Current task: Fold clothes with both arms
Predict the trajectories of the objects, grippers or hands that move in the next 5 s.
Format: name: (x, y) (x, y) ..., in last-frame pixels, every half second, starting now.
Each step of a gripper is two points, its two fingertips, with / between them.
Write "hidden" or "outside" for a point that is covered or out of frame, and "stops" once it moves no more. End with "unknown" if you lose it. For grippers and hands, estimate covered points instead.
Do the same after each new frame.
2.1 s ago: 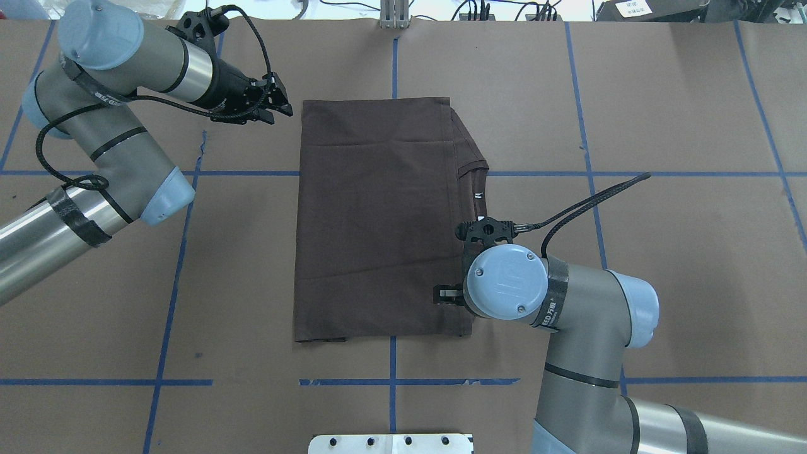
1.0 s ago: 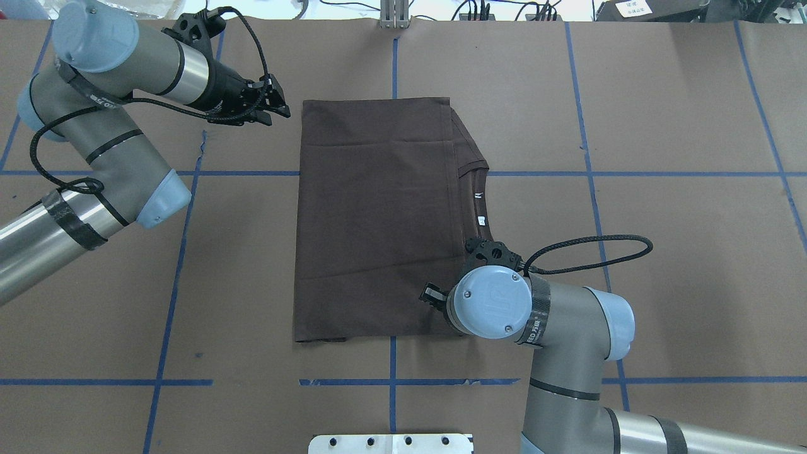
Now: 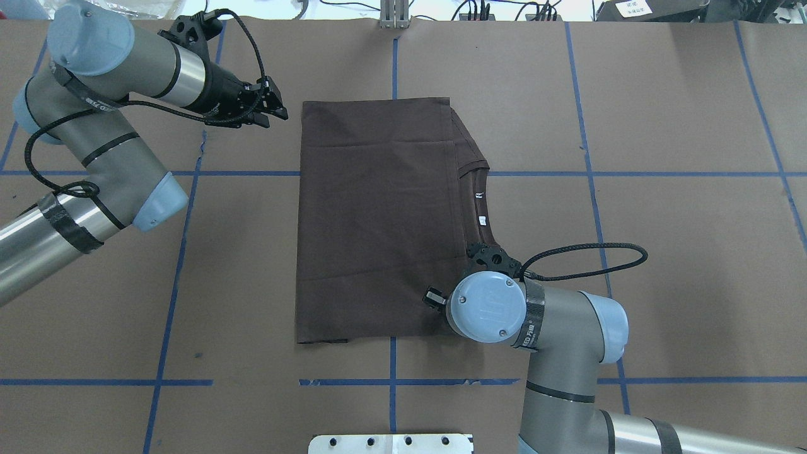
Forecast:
dark brown T-shirt: (387, 219) (387, 219) (388, 219) (390, 225) (394, 234) (398, 242) (398, 242) (398, 242) (399, 245) (400, 248) (404, 261)
robot's left gripper: (269, 124)/(286, 116) (270, 124)/(287, 116) (270, 124)/(288, 116) (272, 145)/(290, 134) (286, 250)/(304, 236) (292, 334)/(317, 315) (299, 372)/(320, 356) (304, 380)/(322, 368) (304, 370)/(321, 358) (313, 361)/(313, 361) (310, 373)/(310, 373)
robot's right gripper: (447, 310)/(472, 323) (450, 309)/(468, 319) (458, 310)/(460, 312) (459, 313)/(461, 314) (465, 327)/(468, 329) (465, 328)/(468, 330) (465, 329)/(468, 330) (466, 329)/(468, 330) (466, 329)/(468, 330) (466, 329)/(469, 330) (470, 347)/(473, 348)

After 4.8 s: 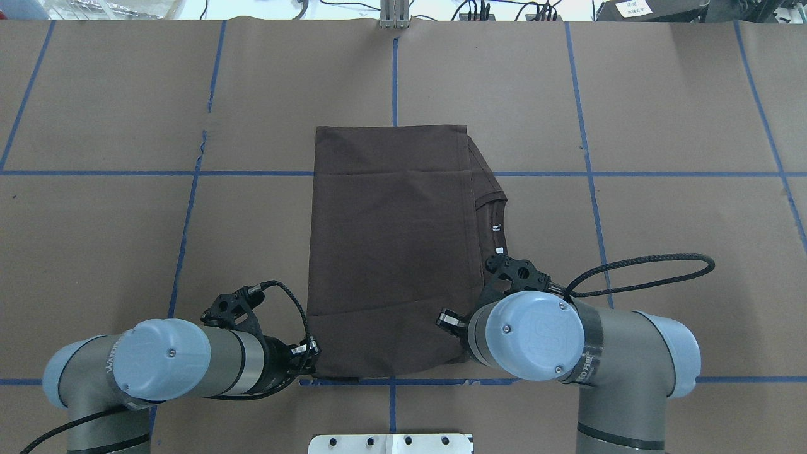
dark brown T-shirt: (401, 251) (407, 271) (409, 247) (413, 220) (411, 215) stops
robot's left gripper: (311, 367)/(311, 367) (320, 364)/(321, 364) (328, 265)/(329, 265) (330, 195)/(331, 195) (312, 151)/(315, 150) (285, 117)/(309, 107) (302, 139)/(317, 134) (348, 200)/(349, 200) (385, 202)/(385, 202) (377, 169)/(377, 169) (333, 99)/(333, 99)
robot's right gripper: (467, 337)/(470, 338) (476, 343)/(479, 345) (477, 254)/(480, 255) (464, 190)/(467, 192) (450, 143)/(459, 149) (464, 74)/(502, 99) (468, 81)/(505, 107) (469, 84)/(507, 110) (488, 94)/(527, 119) (545, 114)/(584, 139) (557, 116)/(597, 141)

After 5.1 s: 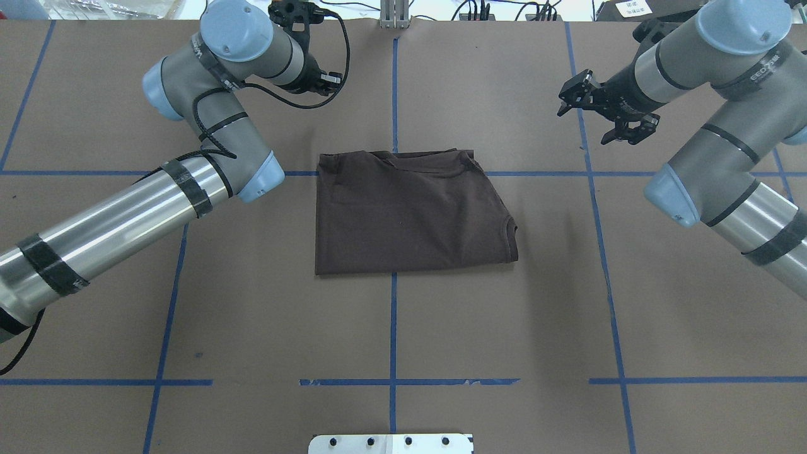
robot's left gripper: (323, 93)/(324, 93) (216, 82)/(217, 82) (70, 61)/(71, 61) outside outside outside outside outside outside outside outside
robot's right gripper: (563, 114)/(603, 139) (635, 113)/(678, 132) (748, 125)/(798, 132) outside outside outside outside outside outside stops

